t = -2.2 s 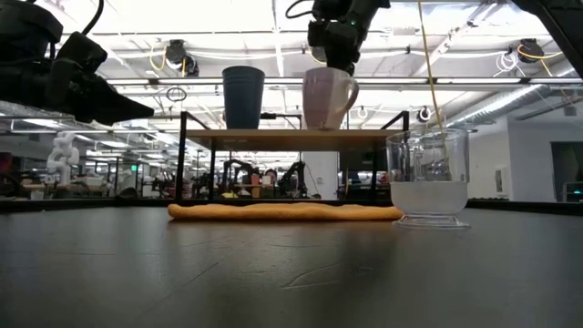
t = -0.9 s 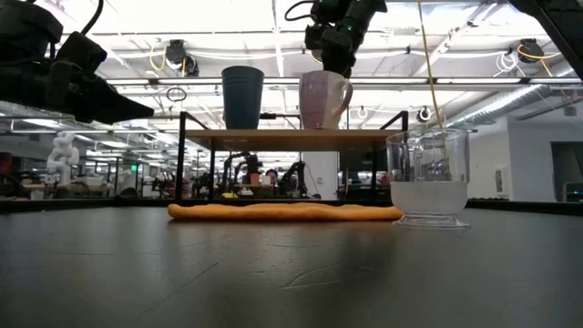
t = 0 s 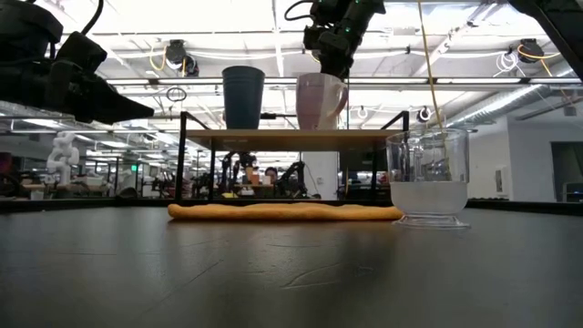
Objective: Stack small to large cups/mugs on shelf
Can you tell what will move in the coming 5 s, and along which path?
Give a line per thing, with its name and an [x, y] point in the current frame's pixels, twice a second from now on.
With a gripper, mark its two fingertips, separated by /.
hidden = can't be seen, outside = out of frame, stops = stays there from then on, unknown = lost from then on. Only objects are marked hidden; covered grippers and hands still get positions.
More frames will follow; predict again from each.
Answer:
right gripper: [327, 94]/[332, 96] [327, 94]/[332, 96] [327, 94]/[332, 96] [327, 94]/[332, 96] [324, 94]/[331, 96] [321, 93]/[330, 96] [319, 79]/[327, 81] [315, 46]/[320, 48] outside outside outside

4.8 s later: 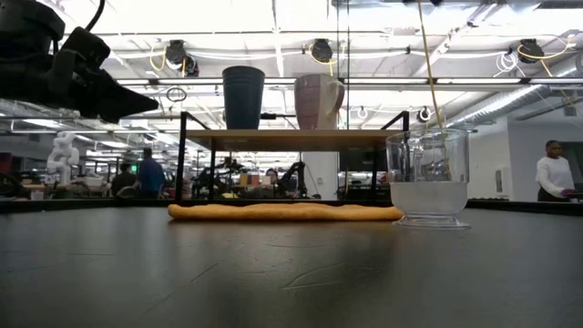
right gripper: outside [416, 30]/[419, 33] [431, 70]/[433, 73] [431, 97]/[433, 101] [445, 79]/[446, 82] [462, 78]/[463, 82] [462, 69]/[463, 73] [463, 74]/[464, 77] [466, 78]/[467, 82] [464, 63]/[465, 67] [468, 44]/[470, 46]

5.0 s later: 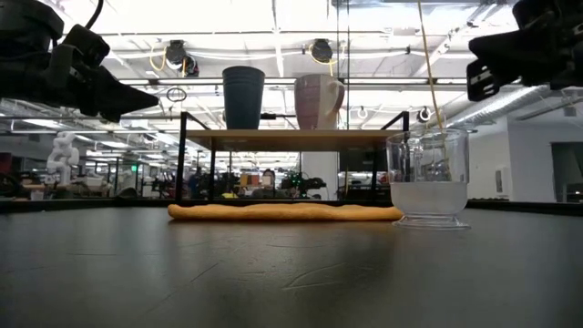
right gripper: [468, 44]/[470, 46] [466, 52]/[468, 55] [455, 50]/[457, 53] [425, 4]/[428, 6] [415, 0]/[419, 0] [406, 5]/[409, 8] [407, 17]/[410, 20] [404, 33]/[408, 36] [407, 55]/[412, 57] [416, 80]/[421, 82] [402, 87]/[407, 89]

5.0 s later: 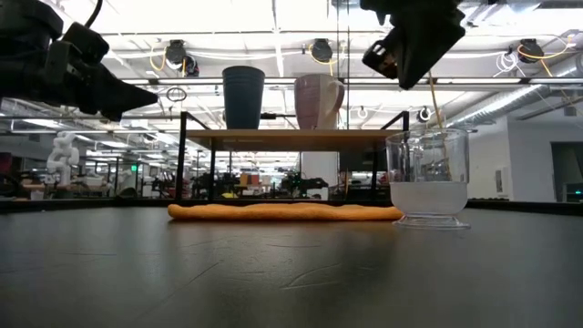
right gripper: [402, 87]/[407, 89] [391, 95]/[396, 97] [390, 95]/[396, 97] [390, 96]/[395, 98] [390, 97]/[395, 98] [388, 97]/[399, 94] [388, 111]/[402, 107] [389, 125]/[405, 121] stops

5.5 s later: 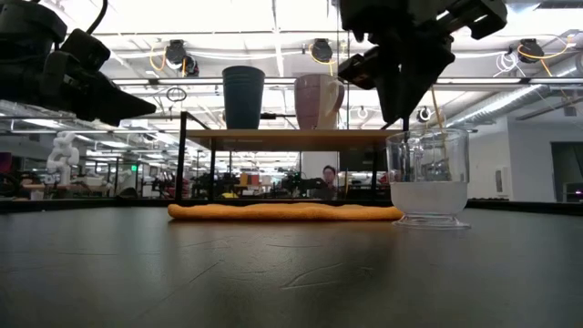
right gripper: [389, 123]/[404, 118] [384, 129]/[406, 124] [385, 138]/[417, 133] [381, 139]/[409, 134] [382, 144]/[414, 139] [382, 148]/[413, 145] [382, 150]/[413, 148] [384, 151]/[416, 149] [387, 151]/[410, 149] [387, 151]/[403, 148] [390, 150]/[398, 148]

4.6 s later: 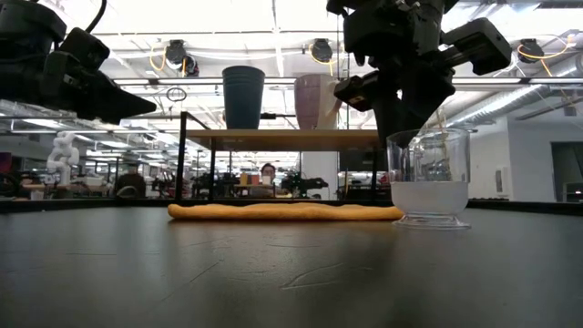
clear footed cup with liquid: [429, 179] [432, 178] [426, 178] [423, 163] [422, 138] [422, 105] [416, 77] [418, 49] [457, 52] [465, 45] [472, 38]
right gripper: [387, 150]/[402, 148] [391, 150]/[397, 149] [388, 151]/[394, 149] [387, 138]/[392, 136] [386, 116]/[391, 114] [386, 87]/[391, 86] [383, 62]/[389, 62] [391, 39]/[396, 39] [425, 48]/[430, 47] [436, 39]/[442, 39] [447, 30]/[453, 30]

